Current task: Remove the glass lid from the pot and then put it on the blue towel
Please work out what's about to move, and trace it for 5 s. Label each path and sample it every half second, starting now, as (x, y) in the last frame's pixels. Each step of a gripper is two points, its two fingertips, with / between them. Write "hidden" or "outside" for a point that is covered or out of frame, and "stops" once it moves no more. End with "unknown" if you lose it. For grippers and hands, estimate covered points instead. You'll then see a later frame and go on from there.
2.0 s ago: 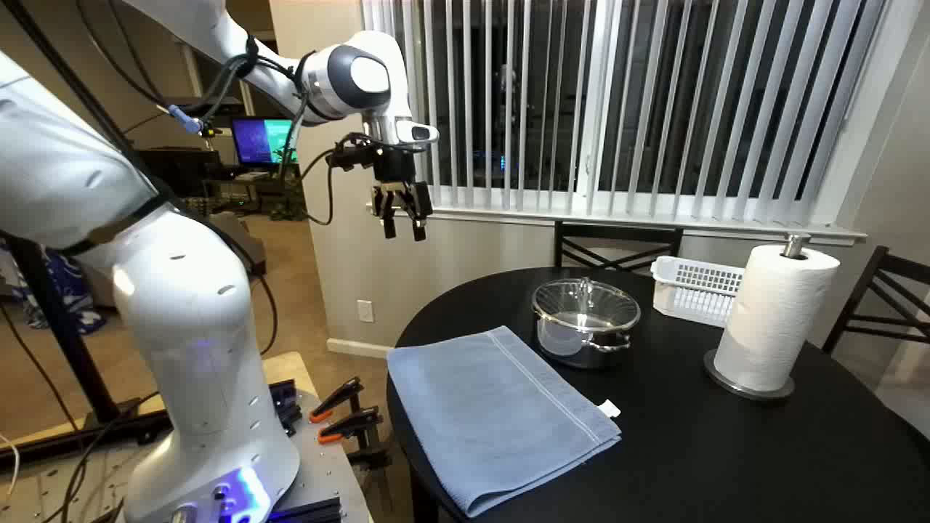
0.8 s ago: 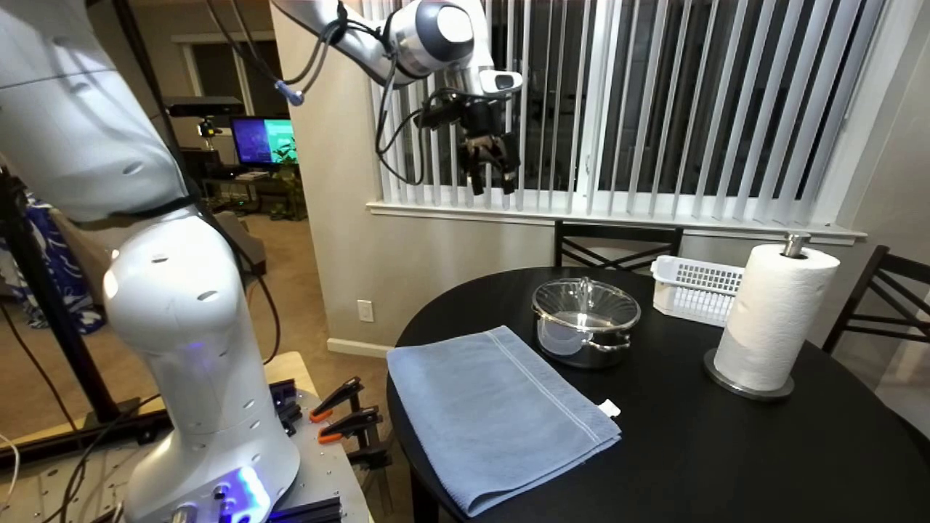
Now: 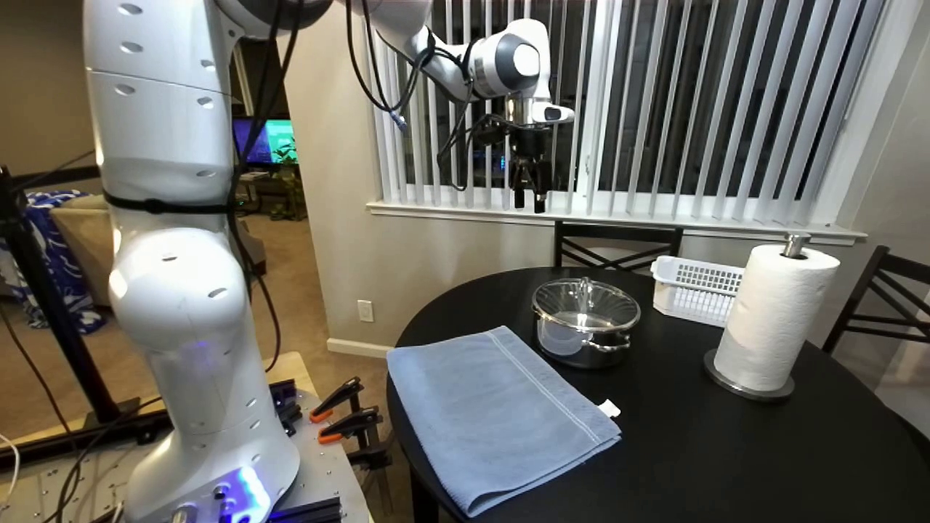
gripper: (539, 213)/(521, 209) (542, 219)/(532, 213) (539, 222)/(534, 214) (541, 252)/(549, 242) (552, 248)/(571, 239) (561, 245)/(589, 237) (575, 255)/(611, 251) (574, 263)/(612, 263) (567, 259)/(605, 261) (565, 263)/(603, 266) (563, 283)/(601, 289)

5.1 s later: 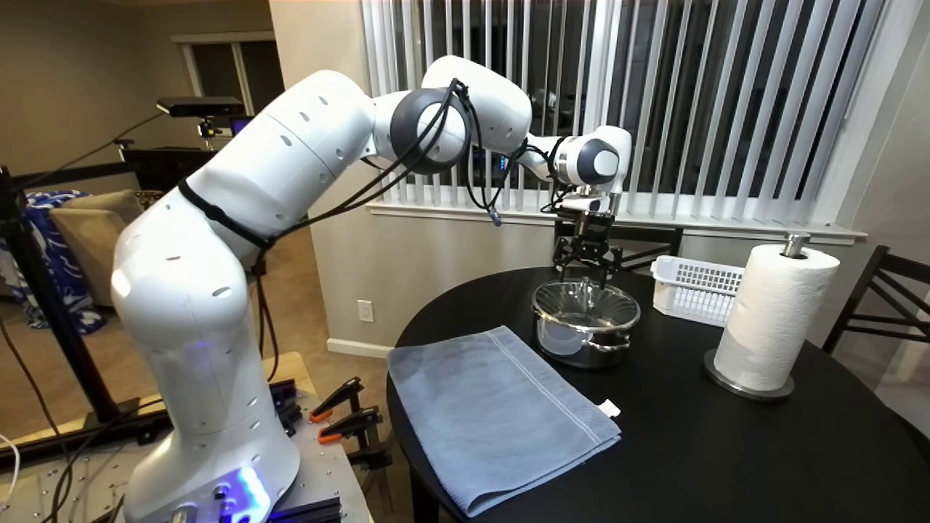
glass lid: (586, 304) (586, 304) (586, 304) (586, 304) (588, 304) (596, 302) (605, 291) (610, 292) (612, 305) (605, 311) (579, 326)
gripper: (563, 283)/(601, 289) (564, 277)/(600, 282) (568, 284)/(604, 288) (572, 285)/(608, 287) (584, 285)/(604, 286) (593, 286)/(599, 286) (606, 266)/(613, 265) (601, 272)/(608, 272) (612, 280)/(620, 281) (604, 287)/(612, 288) (579, 299)/(587, 300)

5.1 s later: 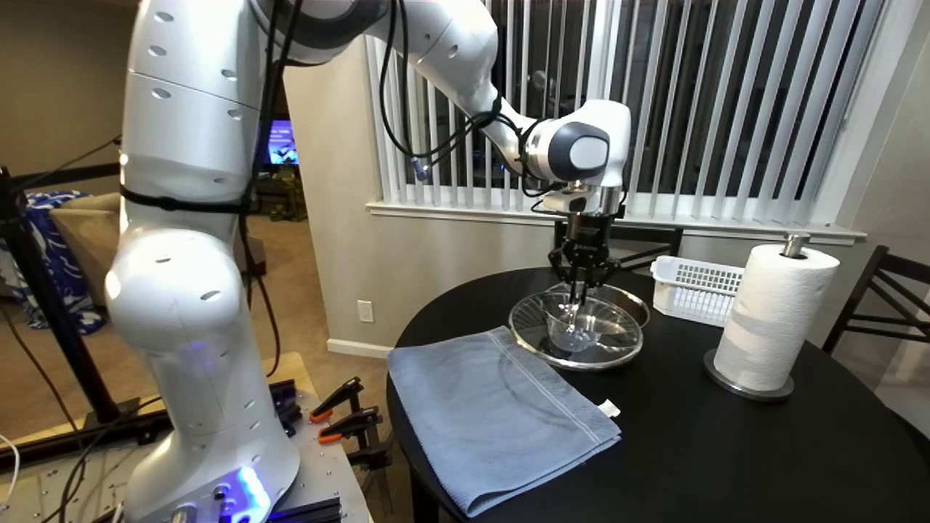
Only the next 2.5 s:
glass lid: (575, 328) (549, 351) (522, 373) (503, 379) (490, 374) (489, 380)
gripper: (574, 303)/(582, 304) (554, 320)/(562, 321) (520, 348)/(529, 349) (493, 348)/(501, 348) (484, 347)/(492, 347) (485, 357)/(493, 356)

